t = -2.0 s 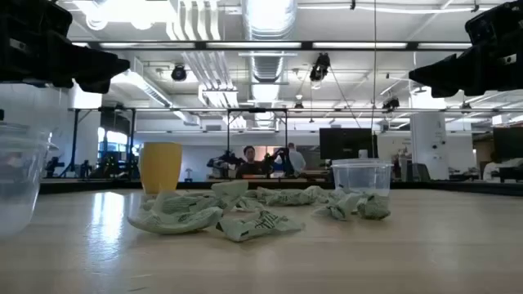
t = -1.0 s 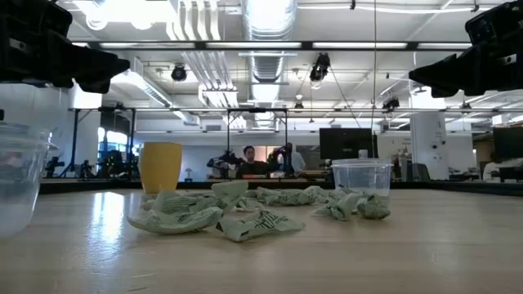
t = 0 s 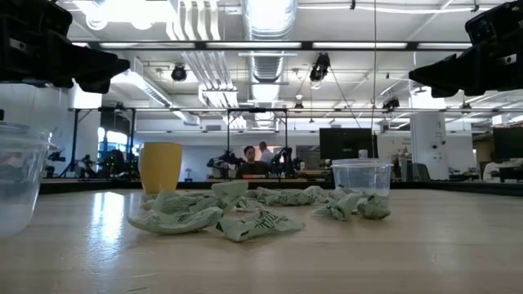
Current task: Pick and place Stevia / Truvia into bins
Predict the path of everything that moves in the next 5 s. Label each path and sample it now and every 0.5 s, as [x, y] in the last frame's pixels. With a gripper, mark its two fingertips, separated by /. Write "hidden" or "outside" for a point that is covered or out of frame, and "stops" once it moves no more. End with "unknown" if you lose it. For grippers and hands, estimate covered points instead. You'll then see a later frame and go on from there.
robot's left gripper: [128, 71]/[118, 68] [128, 71]/[118, 68] [128, 71]/[118, 68] [128, 71]/[118, 68] [128, 71]/[118, 68] [128, 71]/[118, 68] [128, 71]/[118, 68] [129, 67]/[120, 64] [130, 53]/[121, 49] [135, 36]/[132, 30] [145, 44]/[136, 39]
robot's right gripper: [413, 76]/[409, 77] [413, 76]/[409, 77] [413, 76]/[409, 77] [413, 76]/[409, 77] [413, 76]/[409, 77] [413, 76]/[409, 77] [413, 76]/[409, 77] [413, 76]/[409, 77] [413, 72]/[409, 74] [411, 63]/[408, 65] [412, 50]/[409, 52]

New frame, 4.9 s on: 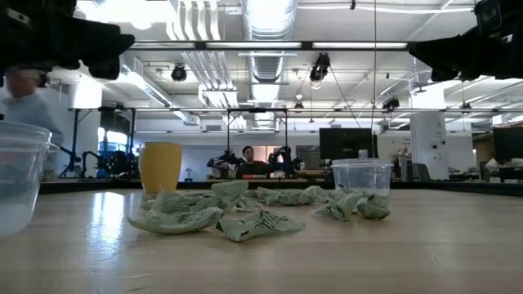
small green sweetener packet: [156, 200] [156, 200] [156, 200] [156, 200] [156, 200] [156, 200] [156, 200] [149, 183] [130, 141] [111, 98] [48, 106]
robot's left gripper: [137, 49]/[126, 43] [169, 36]/[160, 33] [182, 109]/[172, 109] [179, 154]/[168, 158] [169, 171]/[157, 175] [170, 180]/[157, 185] [169, 187]/[157, 193] [166, 199]/[157, 203] [157, 173]/[157, 173] [107, 98]/[107, 98] [31, 102]/[31, 102]
robot's right gripper: [412, 50]/[409, 52] [412, 47]/[409, 50] [413, 40]/[410, 42] [413, 41]/[410, 43] [419, 36]/[414, 40] [425, 34]/[419, 37] stops

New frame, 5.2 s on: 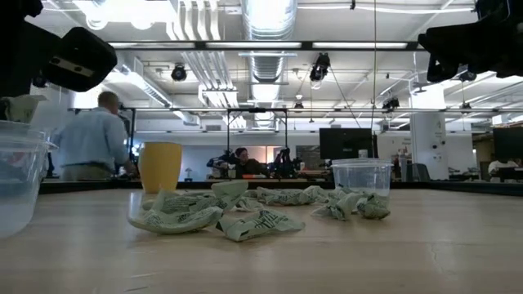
small green sweetener packet: [22, 109] [12, 114] hidden hidden hidden hidden hidden hidden hidden hidden hidden
robot's left gripper: [14, 123]/[14, 123] [1, 131]/outside [32, 109]/outside [118, 19]/[102, 15] [127, 34]/[114, 34] stops
robot's right gripper: [423, 37]/[418, 40] [420, 46]/[415, 50] [419, 70]/[413, 73] [384, 82]/[377, 84] [351, 162]/[346, 161] [351, 173]/[344, 172] [346, 182]/[336, 180] [350, 186]/[342, 184] [349, 185]/[342, 184] [349, 203]/[341, 200] [343, 193]/[341, 193]

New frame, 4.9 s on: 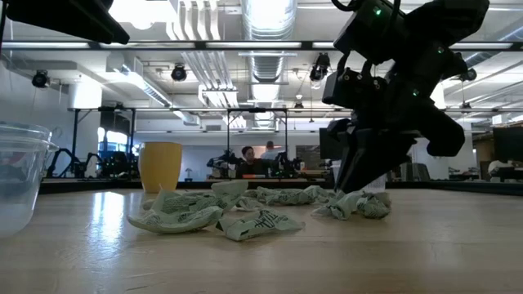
green sweetener packet: [362, 199] [357, 185] [353, 145] [355, 140] [358, 157] [358, 171] [359, 184] [359, 189] stops
robot's right gripper: [344, 193]/[341, 192] [336, 180]/[336, 180] [332, 124]/[332, 124] [343, 143]/[343, 143] [347, 150]/[347, 149] [336, 136]/[333, 134] [327, 168]/[323, 166] [317, 185]/[313, 177] [319, 192]/[314, 185] [318, 191]/[315, 186] [320, 191]/[319, 189]

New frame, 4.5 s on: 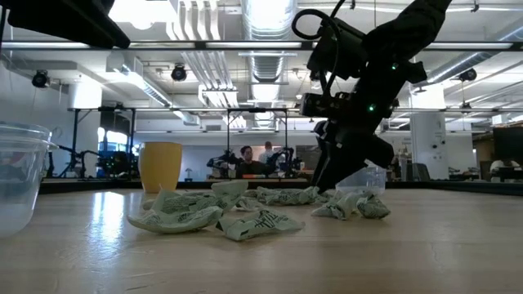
green sweetener packet: [319, 196] [318, 196] [318, 197] [318, 197] [318, 194] [317, 191] [320, 174] [326, 148] [347, 144] [358, 167] [357, 180]
robot's left gripper: [127, 41]/[114, 41] [127, 41]/[114, 41] [127, 41]/[114, 41] [127, 41]/[114, 41] [127, 41]/[115, 41] [127, 41]/[114, 41] [126, 44]/[114, 45] [126, 46]/[113, 47] [126, 45]/[113, 46] [126, 45]/[114, 46] [164, 64]/[154, 65]
robot's right gripper: [318, 191]/[315, 186] [320, 191]/[319, 189] [319, 192]/[317, 189] [318, 192]/[314, 187] [318, 192]/[315, 188] [320, 192]/[320, 192] [318, 172]/[318, 172] [319, 145]/[319, 145] [349, 136]/[349, 136] [355, 146]/[355, 144] [351, 115]/[351, 112]

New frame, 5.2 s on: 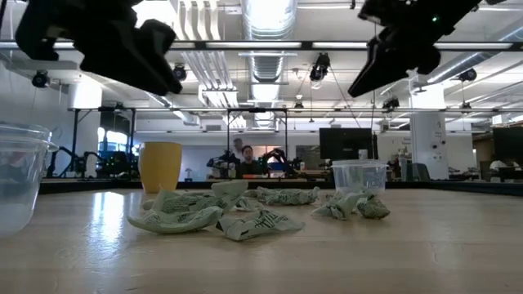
green sweetener packet: [226, 194] [226, 194] [226, 194] [229, 191] [232, 188] [201, 131] [83, 85] [15, 110] [7, 165] [2, 198] [2, 198]
robot's left gripper: [179, 90]/[169, 92] [221, 135]/[203, 138] [234, 188]/[218, 192] [225, 191]/[217, 193] [230, 185]/[230, 185] [226, 117]/[226, 117] [85, 38]/[85, 38] [23, 106]/[23, 106] [28, 109]/[10, 107] [162, 75]/[152, 78] [184, 156]/[172, 159]
robot's right gripper: [353, 95]/[351, 93] [354, 84]/[352, 83] [354, 84]/[352, 83] [354, 84]/[352, 83] [354, 84]/[352, 83] [355, 85]/[353, 84] [355, 86]/[353, 85] [354, 85]/[353, 85] stops

